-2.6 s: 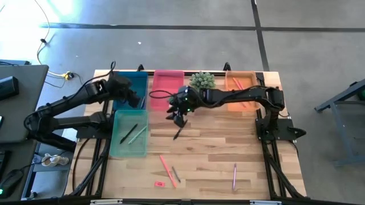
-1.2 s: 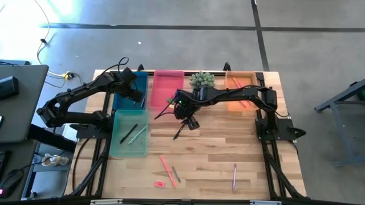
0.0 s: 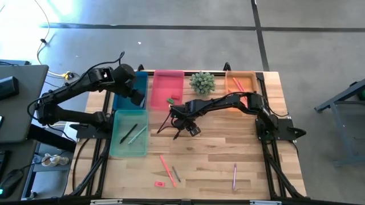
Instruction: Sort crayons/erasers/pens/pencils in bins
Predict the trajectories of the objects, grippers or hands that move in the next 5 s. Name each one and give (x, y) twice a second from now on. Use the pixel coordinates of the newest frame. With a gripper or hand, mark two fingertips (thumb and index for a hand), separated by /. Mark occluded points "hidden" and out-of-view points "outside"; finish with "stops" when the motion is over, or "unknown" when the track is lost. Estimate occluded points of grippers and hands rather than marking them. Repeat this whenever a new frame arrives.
black pen: (180, 130) (180, 130) (181, 129) (180, 132) (174, 135) (164, 131) (156, 125) (152, 120) (149, 115) (147, 115) (143, 117)
robot's left gripper: (138, 94)/(142, 97) (137, 94)/(141, 97) (132, 101)/(136, 105) (136, 107)/(138, 111) (136, 116)/(136, 121) (143, 120)/(143, 125) (148, 120)/(146, 125) (151, 114)/(150, 120) (152, 112)/(151, 115) (152, 113)/(151, 114) (148, 118)/(148, 119)
robot's right gripper: (187, 128)/(184, 123) (188, 128)/(187, 127) (188, 128)/(188, 128) (188, 132)/(188, 132) (182, 138)/(182, 138) (172, 134)/(172, 134) (160, 127)/(160, 127) (153, 120)/(153, 119) (152, 118)/(152, 118) (153, 118)/(153, 115) (163, 126)/(164, 122)

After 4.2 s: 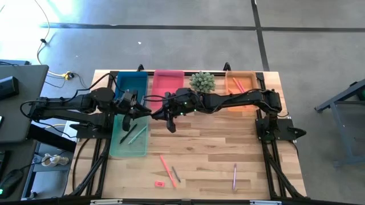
black pen: (148, 115) (146, 115) (139, 119) (130, 123) (128, 127) (131, 130) (135, 132) stops
robot's left gripper: (152, 113)/(151, 114) (151, 114)/(151, 115) (143, 120)/(143, 121) (132, 124)/(132, 124) (129, 126)/(129, 127) (129, 130)/(129, 130) (128, 129)/(129, 131) (127, 130)/(129, 134) (131, 130)/(133, 134) (136, 127)/(138, 130) (136, 127)/(138, 130)
robot's right gripper: (152, 117)/(152, 117) (156, 120)/(156, 116) (168, 132)/(169, 127) (181, 139)/(183, 134) (193, 146)/(196, 142) (204, 159)/(208, 156) (216, 174)/(221, 172) (227, 182)/(232, 181) (230, 181)/(235, 180) (232, 183)/(237, 182) (232, 184)/(237, 183)

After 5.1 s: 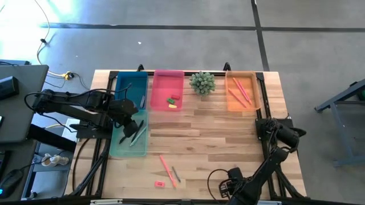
light purple pen: (234, 177) (234, 177) (227, 177) (223, 177) (214, 178) (209, 177) (197, 172) (181, 163) (168, 154) (160, 148) (156, 146)
robot's left gripper: (136, 127)/(138, 130) (136, 126)/(138, 130) (136, 126)/(138, 129) (136, 127)/(138, 131) (135, 128)/(137, 132) (134, 127)/(137, 133) (141, 132)/(141, 139) (147, 136)/(145, 143) (147, 145)/(144, 153) (154, 148)/(149, 156) (156, 140)/(151, 148)
robot's right gripper: (233, 185)/(238, 183) (231, 188)/(236, 186) (231, 187)/(232, 187) (228, 188)/(229, 188) (218, 189)/(218, 188) (212, 187)/(212, 187) (199, 185)/(199, 185) (183, 173)/(183, 173) (169, 162)/(170, 161) (162, 156)/(162, 156) (161, 155)/(162, 155)

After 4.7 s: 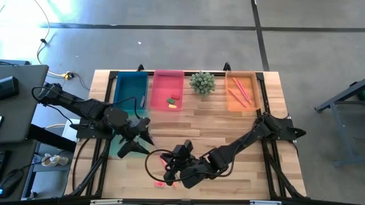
light purple pen: (157, 146) (155, 145) (154, 144) (150, 141) (136, 128) (131, 125) (132, 128) (132, 131) (134, 134) stops
robot's left gripper: (155, 146)/(150, 154) (157, 138)/(152, 147) (155, 141)/(154, 144) (153, 142)/(153, 143) (139, 129)/(139, 130) (129, 122)/(129, 123) (129, 126)/(129, 126) (127, 132)/(128, 132) (127, 132)/(128, 133) (129, 131)/(131, 134) (128, 134)/(132, 137)
robot's right gripper: (162, 156)/(162, 155) (161, 155)/(161, 155) (160, 153)/(161, 153) (159, 152)/(161, 149) (161, 144)/(165, 139) (164, 131)/(168, 126) (166, 129)/(170, 124) (169, 131)/(173, 127) (171, 136)/(175, 131) (172, 141)/(176, 136) (173, 148)/(177, 143)

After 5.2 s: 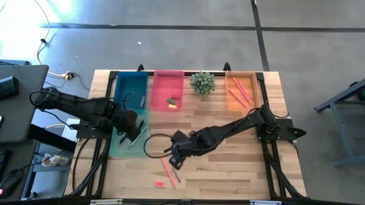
robot's left gripper: (131, 133)/(135, 136) (130, 138)/(132, 141) (130, 137)/(132, 140) (130, 136)/(132, 140) (136, 146)/(137, 150) (143, 153)/(143, 157) (146, 148)/(145, 153) (150, 149)/(151, 154) (151, 159)/(152, 165) (150, 165)/(152, 171) (156, 172)/(156, 181)
robot's right gripper: (175, 154)/(179, 149) (176, 167)/(181, 164) (173, 178)/(178, 174) (173, 174)/(178, 171) (181, 164)/(185, 160) (185, 157)/(190, 153) (194, 145)/(199, 141) (201, 140)/(206, 136) stops

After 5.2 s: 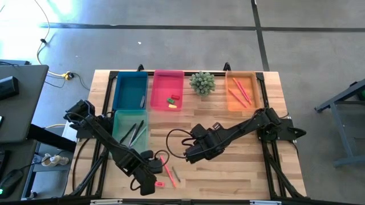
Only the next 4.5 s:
pink eraser: (160, 184) (160, 184) (160, 184) hidden hidden hidden hidden hidden hidden (171, 136)
hand on the left: outside outside outside outside outside outside outside (269, 8)/(264, 15) (289, 23)/(286, 32) (310, 38)/(308, 49)
robot's left gripper: (156, 173)/(156, 181) (155, 175)/(154, 183) (159, 179)/(158, 187) (159, 180)/(158, 188) (160, 180)/(158, 188) (159, 178)/(158, 185) (158, 179)/(157, 183) (156, 179)/(156, 182) (159, 170)/(158, 173) (168, 143)/(169, 146)
robot's right gripper: (200, 139)/(205, 135) (199, 137)/(204, 133) (198, 136)/(203, 132) (198, 135)/(203, 132) (198, 135)/(203, 131) (198, 135)/(203, 131) (200, 132)/(205, 128) (201, 129)/(206, 125) (202, 127)/(207, 122) (204, 117)/(209, 112)

